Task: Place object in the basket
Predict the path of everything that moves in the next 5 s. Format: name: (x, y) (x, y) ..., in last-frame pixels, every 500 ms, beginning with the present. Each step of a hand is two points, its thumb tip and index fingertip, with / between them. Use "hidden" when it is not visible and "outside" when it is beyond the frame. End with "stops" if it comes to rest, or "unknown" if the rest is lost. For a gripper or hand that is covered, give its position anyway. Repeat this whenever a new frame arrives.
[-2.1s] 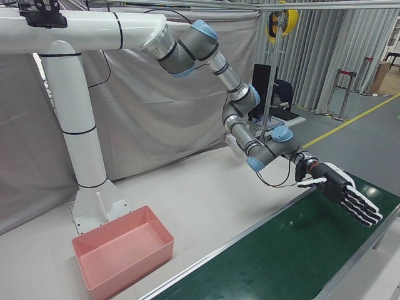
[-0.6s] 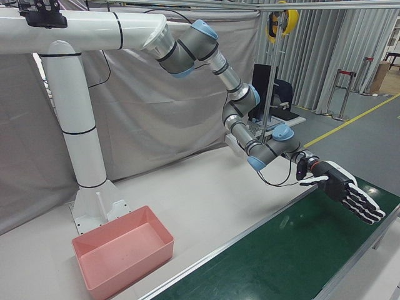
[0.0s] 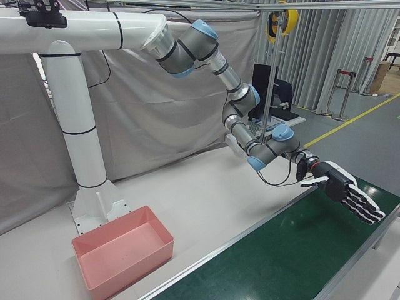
iced tea bottle with yellow cap: hidden hidden hidden hidden hidden hidden (206, 294) (230, 285) (251, 275) (267, 263) (282, 251)
five-fingered robot hand: (301, 183)/(384, 215) (302, 181)/(387, 212) (302, 183)/(386, 214) (302, 185)/(384, 216) (301, 188)/(383, 218) (302, 185)/(384, 216) (302, 182)/(385, 215) (302, 182)/(385, 215) (301, 182)/(385, 215) (296, 186)/(380, 222) (290, 191)/(374, 231)

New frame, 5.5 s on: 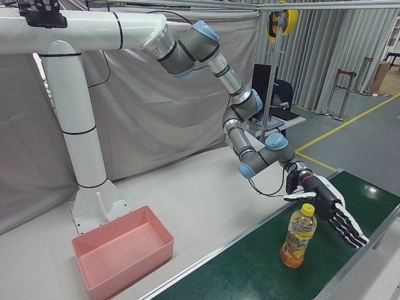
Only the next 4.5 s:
iced tea bottle with yellow cap: (299, 238) (310, 228) (315, 220) (310, 213) (269, 212) (227, 211) (186, 209) (158, 203) (141, 204) (135, 211)
five-fingered robot hand: (284, 197)/(368, 241) (283, 197)/(370, 242) (293, 202)/(342, 232) (298, 207)/(302, 218) (256, 203)/(259, 213) (214, 199)/(216, 208) (173, 195)/(174, 203) (150, 184)/(143, 197) (134, 179)/(121, 201) (126, 179)/(107, 213)

